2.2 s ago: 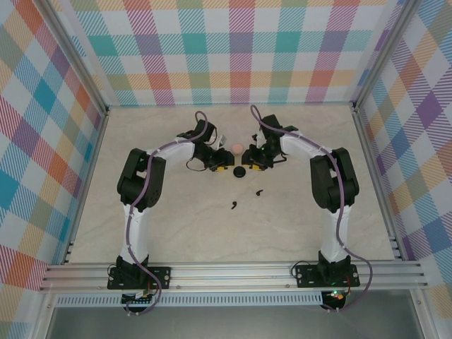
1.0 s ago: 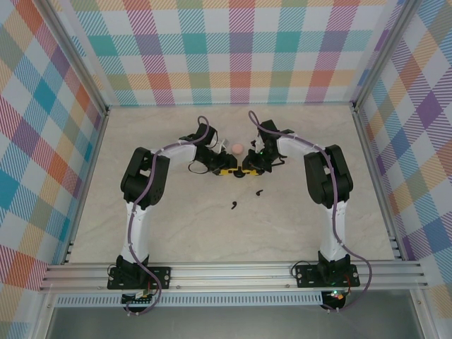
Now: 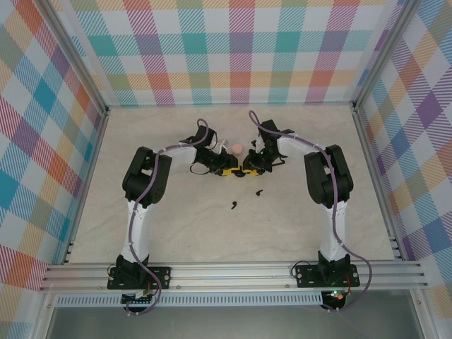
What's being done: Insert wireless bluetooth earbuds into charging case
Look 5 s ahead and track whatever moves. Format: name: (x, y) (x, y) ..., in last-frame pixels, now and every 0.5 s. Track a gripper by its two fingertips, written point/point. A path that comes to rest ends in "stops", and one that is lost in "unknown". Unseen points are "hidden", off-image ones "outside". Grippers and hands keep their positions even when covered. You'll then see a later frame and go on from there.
black round charging case: (240, 172) (240, 172) (240, 172) (240, 172) (238, 172) (232, 143) (235, 141) (237, 142) stops
robot's left gripper: (236, 171)/(240, 168) (236, 171)/(241, 169) (237, 171)/(241, 169) (238, 171)/(241, 169) (235, 171)/(238, 170) (230, 143)/(233, 143) (229, 136)/(232, 136) (234, 140)/(237, 142) (237, 142)/(239, 144) (236, 144)/(239, 146) (238, 146)/(241, 148)
robot's right gripper: (246, 170)/(250, 171) (246, 170)/(250, 171) (246, 169)/(250, 171) (245, 169)/(249, 170) (250, 168)/(256, 170) (259, 142)/(266, 144) (251, 136)/(257, 136) (244, 139)/(249, 138) (241, 139)/(245, 138) stops

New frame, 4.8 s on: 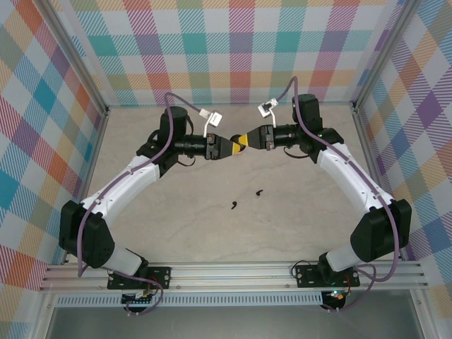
black round charging case: (238, 143) (238, 144) (237, 144) (238, 147) (238, 150) (240, 154) (240, 156) (237, 158) (235, 160) stops
robot's left gripper: (238, 146)/(240, 148) (238, 146)/(241, 148) (239, 147)/(240, 148) (240, 147)/(241, 150) (240, 149)/(241, 153) (241, 157)/(242, 161) (242, 156)/(242, 161) (239, 155)/(240, 160) (234, 162)/(235, 166) stops
robot's right gripper: (241, 137)/(243, 137) (241, 140)/(242, 139) (240, 141)/(243, 140) (243, 145)/(250, 142) (243, 150)/(251, 146) (246, 148)/(255, 144) (248, 145)/(259, 142) (263, 148)/(277, 147) (264, 181)/(273, 182) (263, 190)/(268, 191) (263, 193)/(267, 193)

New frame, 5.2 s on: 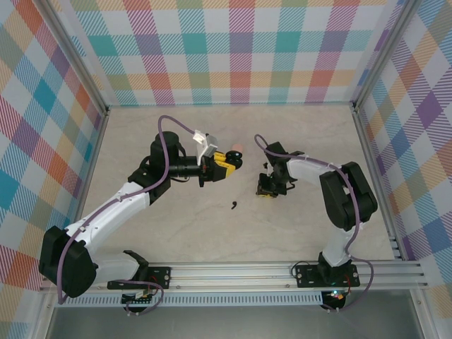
robot's right gripper: (262, 193)/(266, 193) (255, 190)/(259, 191) (250, 180)/(260, 179) (246, 184)/(257, 181) (245, 186)/(255, 184) (246, 190)/(255, 188) (249, 190)/(256, 188) stops

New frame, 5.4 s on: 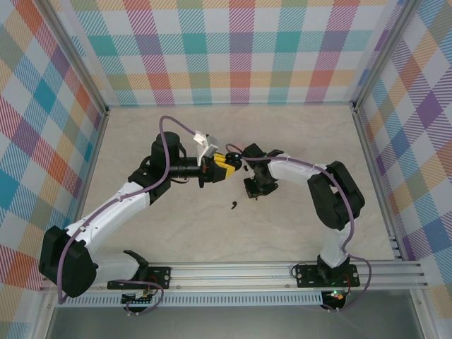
robot's right gripper: (254, 192)/(259, 191) (255, 179)/(260, 178) (254, 160)/(259, 159) (249, 155)/(253, 154) (240, 151)/(245, 149) (230, 155)/(235, 153) stops

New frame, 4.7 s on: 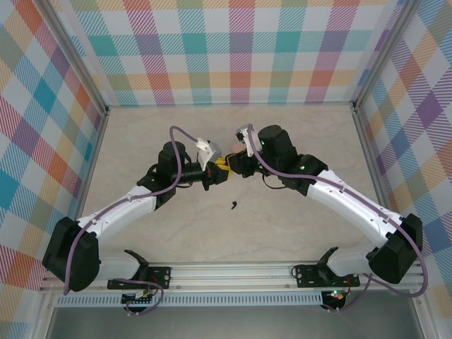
black round charging case: (232, 162) (232, 162) (232, 162) (232, 162) (231, 162) (227, 159) stops
black earbud: (234, 205) (234, 205) (234, 205) (234, 205) (234, 205) (234, 205) (234, 205) (234, 205) (234, 205) (236, 205) (248, 198)
robot's left gripper: (232, 164)/(234, 168) (232, 164)/(234, 168) (232, 164)/(234, 167) (232, 163)/(234, 167) (232, 163)/(234, 167) (226, 160)/(229, 164) (224, 161)/(226, 165) stops
robot's right gripper: (231, 155)/(235, 153) (229, 157)/(234, 154) (227, 158)/(237, 153) (228, 155)/(240, 149) (253, 145)/(269, 142) (264, 168)/(279, 168) (249, 191)/(261, 192) (236, 196)/(244, 197) (232, 200)/(239, 201) (234, 200)/(240, 200) (248, 195)/(253, 194)

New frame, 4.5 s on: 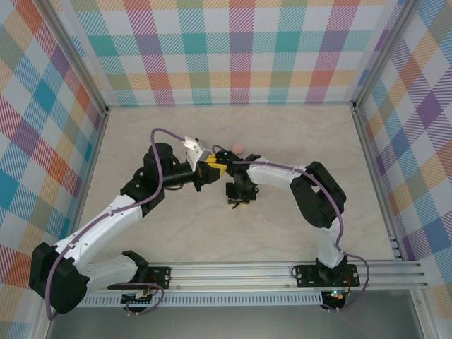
black earbud: (236, 205) (248, 198) (250, 196) (250, 196) (250, 196) (247, 195) (246, 195) (246, 195) (243, 195) stops
robot's right gripper: (235, 200)/(241, 200) (248, 194)/(253, 194) (246, 189)/(254, 187) (249, 189)/(258, 190) (246, 189)/(255, 191) (241, 190)/(251, 191) (243, 190)/(251, 191) (245, 191)/(250, 190) (238, 193)/(245, 190) stops

